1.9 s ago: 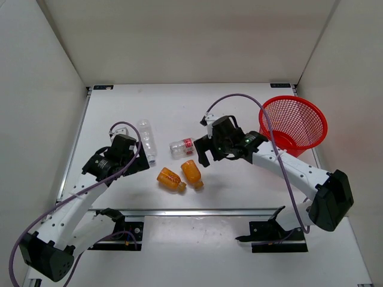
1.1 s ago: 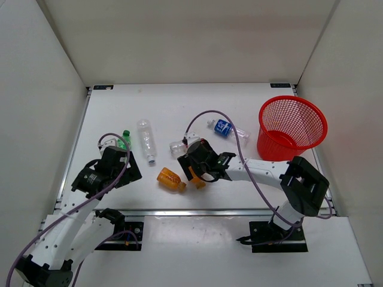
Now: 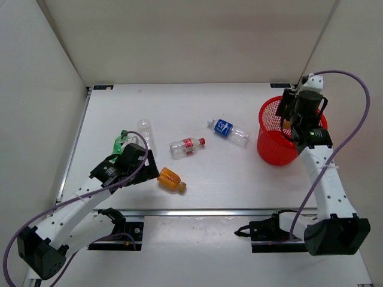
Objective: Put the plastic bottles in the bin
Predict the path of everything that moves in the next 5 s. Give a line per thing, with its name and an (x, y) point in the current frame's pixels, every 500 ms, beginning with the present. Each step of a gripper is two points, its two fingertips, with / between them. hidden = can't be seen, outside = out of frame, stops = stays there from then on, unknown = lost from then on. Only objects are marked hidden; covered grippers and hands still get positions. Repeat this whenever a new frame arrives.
orange bottle: (289, 113) (288, 135) (287, 133) (287, 133) (287, 133) (287, 134) hidden (287, 135) (287, 135) (287, 135) hidden
orange bottle: (171, 179) (171, 179) (172, 180) (197, 159) (250, 111) (280, 125) hidden (288, 133) (288, 133) (288, 133) hidden
clear bottle with blue label: (229, 132) (229, 132) (229, 132) (229, 132) (229, 132) (229, 132) (229, 132) hidden (229, 132) (229, 134) (234, 102)
robot's left gripper: (138, 178)/(158, 172) (155, 180)/(175, 175) (161, 178)/(180, 172) (176, 172)/(189, 169) (244, 103)/(260, 104) (279, 107)/(298, 111) (206, 103)/(228, 107) (122, 155)/(143, 148) (116, 161)/(137, 154) stops
robot's right gripper: (283, 104)/(299, 107) (270, 94)/(297, 94) (229, 149)/(250, 142) (247, 144)/(269, 141) (286, 134)/(313, 139) (266, 144)/(290, 144) (252, 135)/(277, 133) (211, 136)/(227, 123) (214, 125)/(227, 114) (216, 133)/(226, 126) (219, 99)/(230, 93)

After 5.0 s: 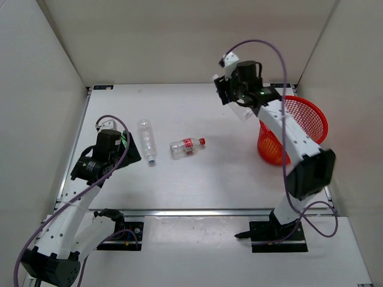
clear bottle with blue label: (234, 100) (287, 116) hidden (279, 132) stops
clear bottle with red label: (186, 146) (186, 146) (186, 146) (186, 146) (184, 145) (187, 142) (197, 132) (252, 86) (279, 132) stops
green bottle: (122, 148) (122, 148) (122, 148) (122, 148) (122, 148) (122, 148) (122, 148) (122, 148) (122, 148) (123, 147) (125, 138)
robot's left gripper: (117, 161)/(138, 153) (119, 160)/(140, 153) (120, 161)/(141, 154) (111, 170)/(132, 161) (108, 156)/(127, 146) (105, 152)/(124, 144) (104, 153)/(123, 144) (115, 150)/(135, 144) (111, 155)/(130, 148) (110, 152)/(129, 148) (114, 155)/(128, 152)
robot's right gripper: (221, 94)/(232, 88) (277, 101)/(301, 99) (210, 106)/(232, 101) (186, 141)/(205, 143) (180, 142)/(199, 146) (178, 140)/(195, 144) (186, 138)/(197, 139) (249, 84)/(263, 87) (276, 106)/(299, 110) (271, 97)/(295, 99) (266, 105)/(289, 107)

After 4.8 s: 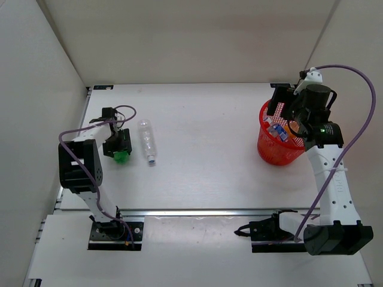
green bottle: (123, 146) (128, 125) (164, 130) (194, 138) (203, 134) (254, 131) (299, 131) stops
clear unlabelled bottle: (147, 141) (147, 141) (147, 141) (147, 141) (147, 141) (147, 141) (147, 141) (148, 139) (165, 128) (185, 136) (200, 139)
robot's left gripper: (114, 156)/(129, 153) (113, 140)/(128, 138) (182, 143)/(191, 150) (188, 146)/(196, 153) (185, 143)/(196, 151) (140, 140)/(160, 136) (135, 150)/(154, 144) (141, 149)/(155, 144) (161, 136)/(173, 136) (187, 144)/(195, 150) (193, 149)/(200, 155)
robot's right gripper: (269, 103)/(292, 106) (247, 111)/(268, 111) (203, 123)/(214, 118) (193, 126)/(197, 125) (200, 120)/(204, 119) (266, 91)/(273, 92) (291, 105)/(314, 112) (277, 102)/(300, 105) (235, 107)/(254, 106) (195, 128)/(206, 123) (188, 128)/(196, 125)

